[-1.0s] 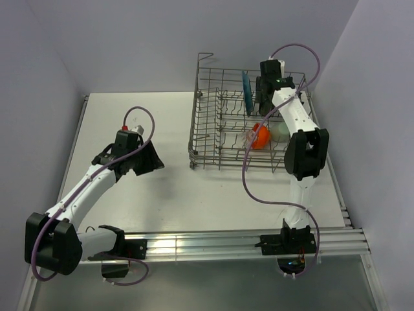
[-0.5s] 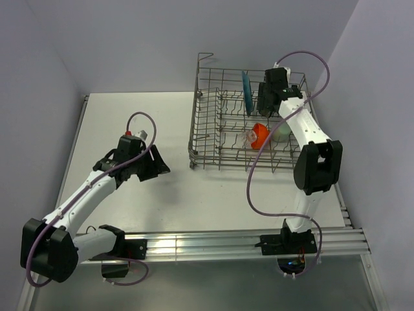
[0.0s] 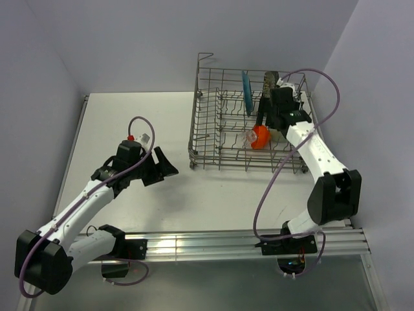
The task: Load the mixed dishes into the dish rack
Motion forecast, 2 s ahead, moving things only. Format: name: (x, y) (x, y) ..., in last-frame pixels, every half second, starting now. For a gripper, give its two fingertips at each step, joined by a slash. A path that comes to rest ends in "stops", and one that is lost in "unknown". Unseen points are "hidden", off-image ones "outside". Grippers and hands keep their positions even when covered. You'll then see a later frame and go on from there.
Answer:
orange bowl: (260, 136) (260, 136) (257, 139) (254, 142) (254, 143)
pale green cup: (280, 132) hidden (279, 137) (276, 140) (276, 141)
clear glass: (250, 137) (250, 137) (247, 139) (243, 142) (242, 143)
robot's left gripper: (163, 178)/(177, 171) (174, 181)/(185, 173) (178, 182)/(186, 174) (180, 193)/(187, 185) (181, 192)/(186, 185)
robot's right gripper: (262, 121)/(284, 124) (256, 139)/(277, 144) (250, 154)/(268, 158) (246, 165)/(259, 167) (246, 176)/(258, 174)

